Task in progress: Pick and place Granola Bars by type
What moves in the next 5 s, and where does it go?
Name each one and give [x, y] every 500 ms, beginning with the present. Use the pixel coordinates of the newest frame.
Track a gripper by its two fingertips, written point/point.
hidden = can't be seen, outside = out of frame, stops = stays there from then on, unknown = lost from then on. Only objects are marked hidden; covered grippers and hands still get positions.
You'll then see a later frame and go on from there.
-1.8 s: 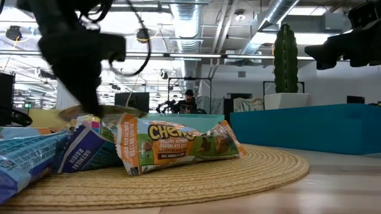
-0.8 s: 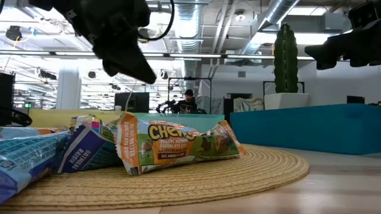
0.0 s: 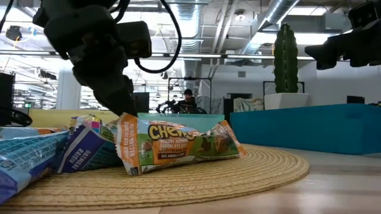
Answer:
green and brown granola bar: hidden hidden hidden hidden hidden [186, 96] [197, 75] [211, 49] [230, 50] [246, 62] [255, 80]
robot's left gripper: [139, 123]/[135, 116] [133, 129]/[128, 123] [138, 139]/[134, 137] [132, 141]/[130, 141] [135, 138]/[135, 138] [176, 105]/[176, 105] [211, 50]/[211, 50] [213, 42]/[214, 42] [221, 46]/[221, 46] [258, 62]/[258, 62] [268, 95]/[268, 95]

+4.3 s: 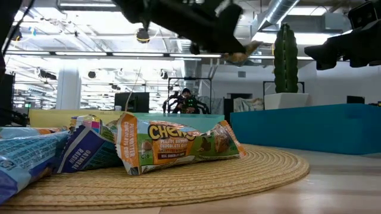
green and brown granola bar: [243, 54] [252, 73] [261, 92] [265, 105] hidden hidden hidden hidden hidden hidden hidden
robot's left gripper: [243, 51]/[243, 51] [267, 83]/[267, 83] [264, 100]/[264, 100] [262, 104]/[262, 104] [264, 106]/[265, 106] [263, 106]/[266, 106] [282, 92]/[285, 93] [274, 81]/[276, 81] [216, 103]/[214, 104] [159, 116]/[152, 117] [154, 119]/[130, 123]

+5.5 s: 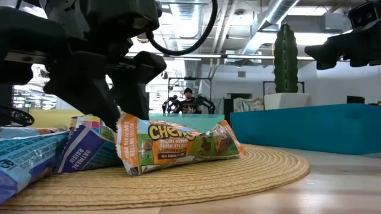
blue and orange granola bar: [154, 137] [160, 131] [188, 106] [237, 50] [254, 25] [250, 43] [263, 64] [267, 104] [262, 113] hidden hidden
robot's left gripper: [147, 130]/[126, 136] [133, 134]/[131, 134] [157, 120]/[156, 120] [247, 43]/[247, 43] [250, 26]/[250, 25] [241, 45]/[241, 45] [261, 67]/[261, 67] [259, 110]/[259, 111] [256, 117]/[257, 117] [258, 118]/[259, 118] [259, 114]/[263, 114]

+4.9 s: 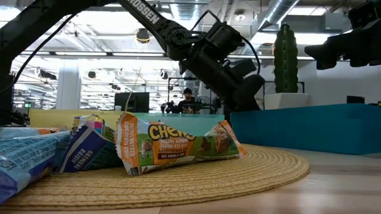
robot's left gripper: [257, 117]/[261, 117] [274, 89]/[278, 88] [269, 80]/[271, 80] [203, 116]/[197, 116] [128, 120]/[124, 120] [99, 121]/[99, 122] [94, 130]/[97, 132] [94, 137]/[96, 141] [90, 149]/[93, 153] [89, 150]/[92, 154] [87, 152]/[88, 153]

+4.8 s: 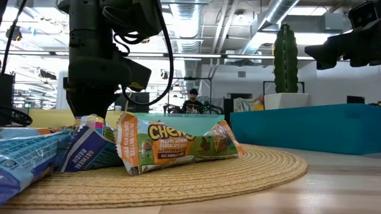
silver and green granola bar: [92, 134] [107, 124] [154, 100] [221, 49] [241, 27] [251, 40] [261, 62] [260, 78] [270, 91] [274, 102] hidden
green and orange Chewy bar: [177, 144] [184, 145] [188, 146] stops
round woven placemat: [127, 171] [139, 174] [146, 175] stops
robot's left gripper: [88, 152]/[89, 154] [95, 149]/[95, 149] [162, 112]/[163, 111] [236, 51]/[237, 50] [251, 22]/[253, 21] [248, 44]/[249, 44] [271, 59]/[273, 58] [271, 74]/[272, 74] [272, 96]/[273, 96] [277, 110]/[278, 110] [266, 116]/[268, 116]

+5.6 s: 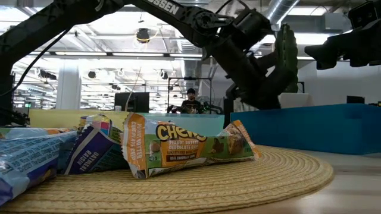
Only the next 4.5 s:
blue and purple granola bar: [29, 164] [29, 164] [29, 164] [29, 164] [29, 164] [28, 164] [27, 164] [25, 164] [32, 161] [35, 126]
purple oatmeal raisin bar: [98, 150] [98, 150] [98, 150] [98, 150] [98, 150] [100, 150] [103, 150] [107, 150] [113, 150] [114, 150]
robot's left gripper: [272, 112]/[279, 113] [291, 87]/[294, 89] [232, 86]/[216, 89] [152, 73]/[125, 74] [70, 53]/[21, 48] [85, 102]/[42, 105] [82, 132]/[39, 135] [66, 150]/[19, 154] [64, 162]/[28, 165] [51, 154]/[47, 155]

